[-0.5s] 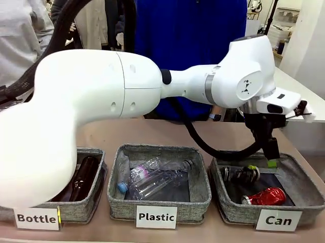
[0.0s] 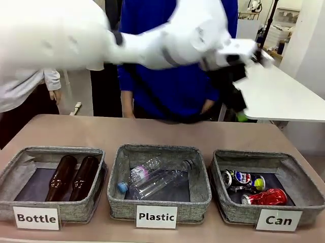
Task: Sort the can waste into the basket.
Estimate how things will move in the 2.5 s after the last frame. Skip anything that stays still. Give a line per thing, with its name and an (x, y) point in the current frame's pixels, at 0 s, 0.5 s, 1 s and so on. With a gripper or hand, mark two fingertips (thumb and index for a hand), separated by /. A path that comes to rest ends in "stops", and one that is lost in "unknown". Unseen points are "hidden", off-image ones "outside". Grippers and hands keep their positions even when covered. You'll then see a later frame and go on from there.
hand of person in blue hoodie on the left: (135, 122)/(131, 129) (131, 121)/(126, 129) (127, 121)/(123, 128) (124, 121)/(120, 128) (122, 121)/(118, 128) (120, 121)/(116, 128)
robot's left gripper: (249, 125)/(238, 112) (161, 108)/(152, 100) (64, 123)/(60, 125) (44, 101)/(48, 116) (49, 106)/(51, 119) (48, 106)/(50, 118)
robot's right gripper: outside (306, 149)/(303, 120) (237, 144)/(236, 114) (225, 147)/(224, 118) stops

